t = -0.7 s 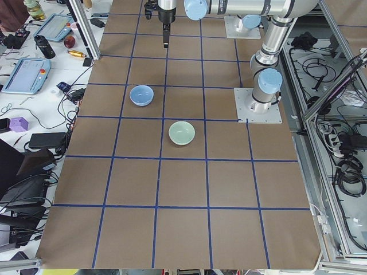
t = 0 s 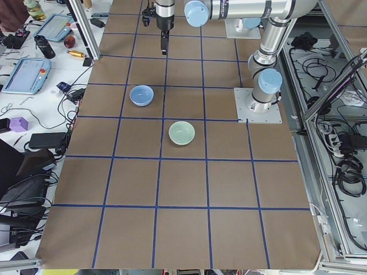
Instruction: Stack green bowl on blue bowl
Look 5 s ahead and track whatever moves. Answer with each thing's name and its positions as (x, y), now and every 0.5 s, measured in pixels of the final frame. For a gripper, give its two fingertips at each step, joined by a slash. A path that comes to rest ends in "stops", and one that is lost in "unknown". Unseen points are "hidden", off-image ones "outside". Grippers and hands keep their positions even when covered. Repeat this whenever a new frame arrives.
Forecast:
green bowl: (182, 133) (182, 133) (182, 133) (182, 133) (182, 133) (181, 133) (180, 134) (168, 120) (154, 102) (141, 86) (141, 91)
robot gripper: (164, 54)/(165, 50) (166, 86)/(167, 81) (168, 117)/(169, 112) (172, 140)/(173, 134) (177, 152)/(177, 146) (177, 151)/(177, 146) (177, 150)/(177, 147) (165, 134)/(165, 131) (151, 115)/(151, 112) (138, 98)/(139, 96) (138, 102)/(139, 99)

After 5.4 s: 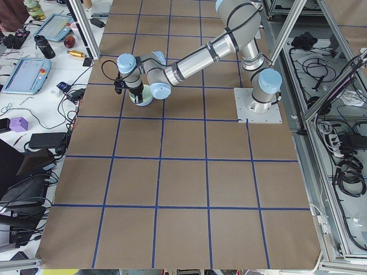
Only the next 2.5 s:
robot gripper: (138, 105)/(139, 102) (142, 90)/(143, 87) (146, 76)/(147, 71) (157, 57)/(158, 53) (169, 45)/(169, 41) (173, 42)/(173, 38)

